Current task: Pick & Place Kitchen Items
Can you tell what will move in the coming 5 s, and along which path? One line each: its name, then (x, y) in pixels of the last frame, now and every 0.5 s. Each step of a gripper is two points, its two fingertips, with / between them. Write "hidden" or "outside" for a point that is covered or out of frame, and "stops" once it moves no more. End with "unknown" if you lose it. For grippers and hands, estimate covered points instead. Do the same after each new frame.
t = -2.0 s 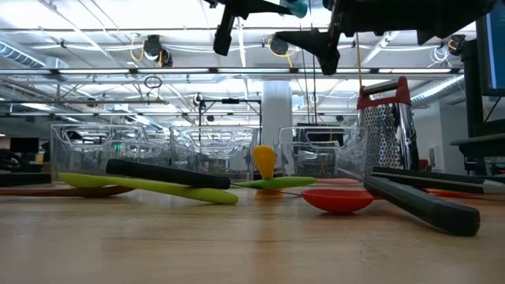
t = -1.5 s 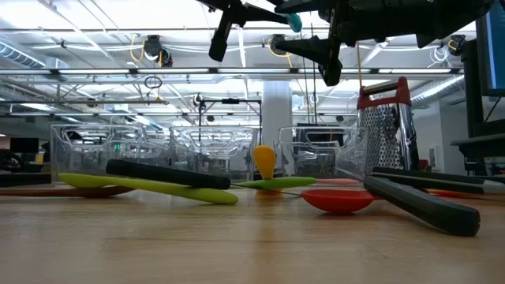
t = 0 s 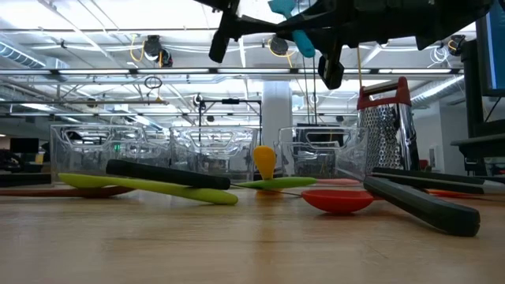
teal spatula: (293, 22) (304, 26) (309, 43) (311, 68) (309, 89) (304, 105) (306, 123) (311, 136) (314, 144) (316, 153) (313, 175)
robot's left gripper: (290, 29)/outside (270, 48)/(289, 8) (248, 61)/(269, 29) (241, 71)/(262, 45) (242, 62)/(256, 40) (204, 53)/(212, 29) (179, 54)/(185, 30) (178, 55)/(183, 32) (177, 58)/(183, 36) (176, 61)/(182, 39) (176, 62)/(182, 41)
robot's right gripper: (280, 31)/(280, 33) (289, 34)/(289, 35) (300, 61)/(301, 62) (307, 84)/(307, 85) (301, 103)/(302, 104) (300, 120)/(301, 121) (305, 145)/(306, 145) (313, 155)/(313, 155) (316, 160)/(316, 160) (314, 168)/(314, 169) (309, 166)/(314, 168)

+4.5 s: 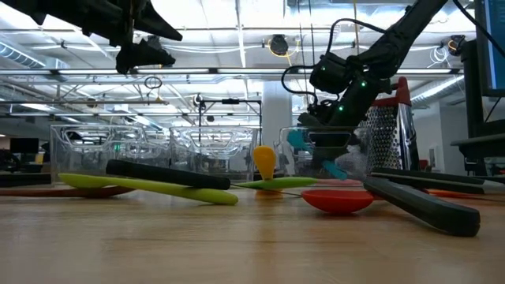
teal spatula: (316, 153) (313, 175) (312, 180) stops
robot's right gripper: (314, 168)/(314, 169) (309, 166)/(314, 168) (302, 147)/(306, 149) (297, 111)/(297, 111) (303, 88)/(303, 88) (332, 69)/(332, 69) (424, 97)/(424, 97) outside outside outside outside

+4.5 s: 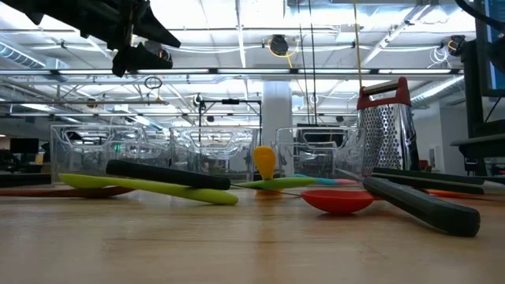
robot's right gripper: outside outside outside outside outside outside outside outside outside (456, 47)/(456, 52) outside

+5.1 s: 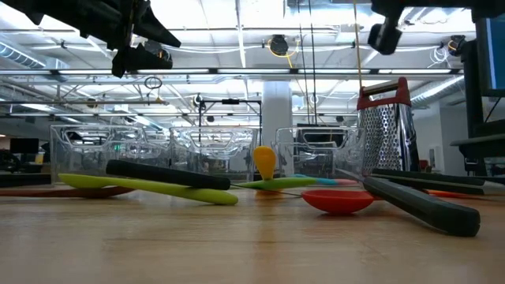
red spatula: hidden hidden hidden (309, 55) (309, 93) (310, 124) (314, 139) (319, 144) (321, 148) (318, 164) (316, 177)
robot's right gripper: outside (326, 17)/(326, 20) (316, 23)/(316, 25) (301, 52)/(303, 53) (301, 100)/(302, 101) (305, 129)/(306, 129) (308, 136)/(310, 137) (315, 145)/(317, 145) (312, 145)/(315, 146) (312, 145)/(316, 147) (303, 134)/(307, 136)

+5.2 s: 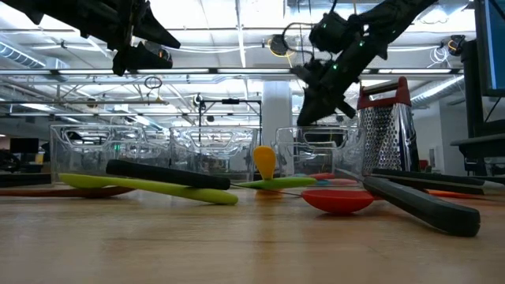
orange spatula: (462, 192) (462, 192) (462, 192) (462, 192) (462, 192) (462, 192) (462, 192) (462, 192) (464, 193) (466, 183) (466, 166)
robot's right gripper: (300, 122)/(302, 124) (310, 78)/(310, 79) (389, 85)/(393, 91) (438, 77)/(452, 92) (481, 137)/(499, 150) outside outside (502, 210)/outside (489, 210)/(493, 210) (471, 190)/(474, 191) (476, 158)/(476, 158)

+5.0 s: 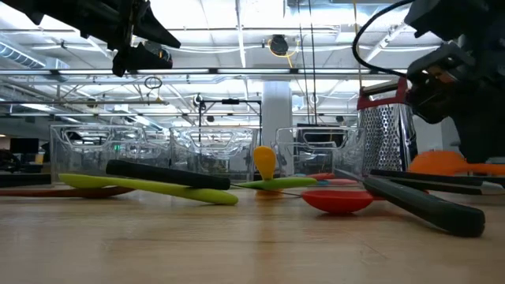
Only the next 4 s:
orange spatula: (466, 166) (463, 187) (462, 191) (462, 191) (462, 191) (467, 194) stops
robot's right gripper: (476, 158)/(476, 158) (472, 161)/(472, 161) (482, 155)/(491, 162) (481, 182)/(498, 190) outside outside (484, 210)/(486, 210) (457, 186)/(457, 186) (482, 186)/(487, 188)

